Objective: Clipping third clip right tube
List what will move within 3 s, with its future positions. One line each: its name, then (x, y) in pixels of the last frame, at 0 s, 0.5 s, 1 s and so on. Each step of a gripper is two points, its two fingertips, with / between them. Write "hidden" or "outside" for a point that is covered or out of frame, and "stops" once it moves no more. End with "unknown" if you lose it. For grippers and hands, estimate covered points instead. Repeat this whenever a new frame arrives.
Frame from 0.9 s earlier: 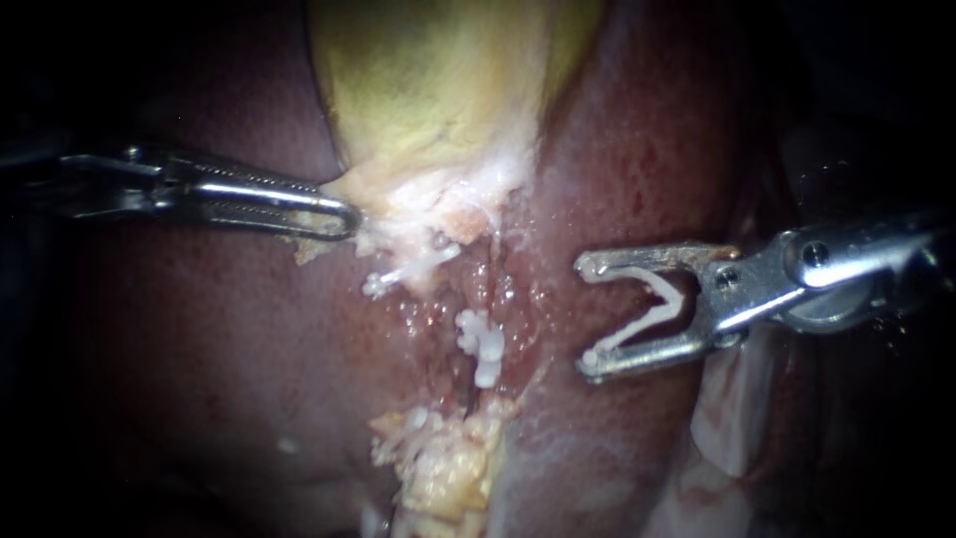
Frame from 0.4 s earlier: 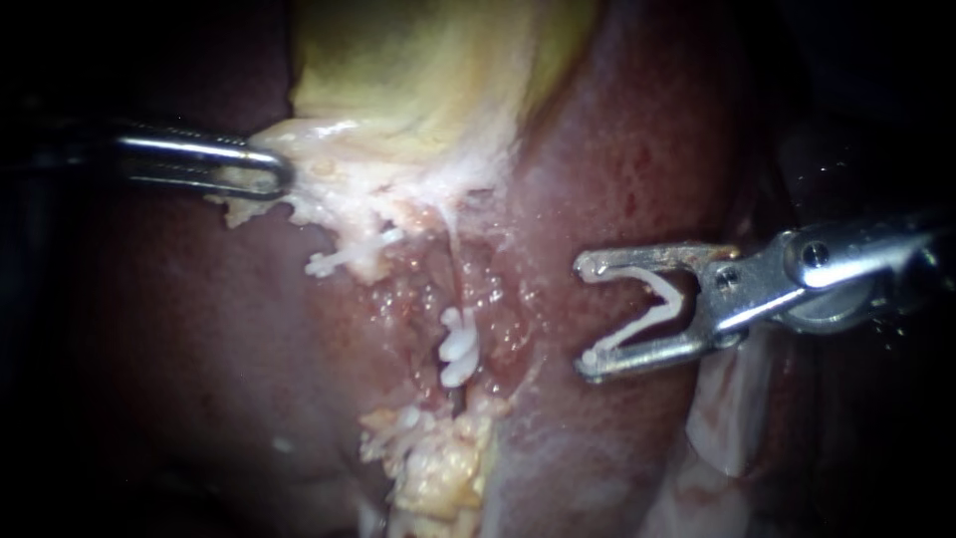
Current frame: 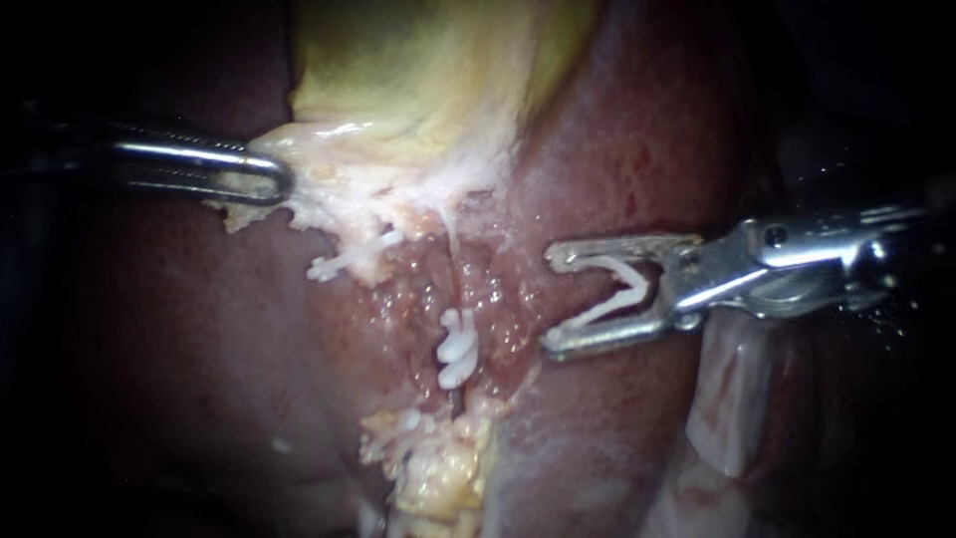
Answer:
white surgical clip: (600, 293) (523, 273) (469, 288) (457, 312) (451, 285) (443, 267) (435, 269)
right gripper: (547, 254)/(545, 345) (478, 242)/(465, 312) (427, 262)/(418, 324) (405, 284)/(405, 348) (393, 257)/(399, 316) (385, 243)/(390, 293) (375, 259)/(376, 279)

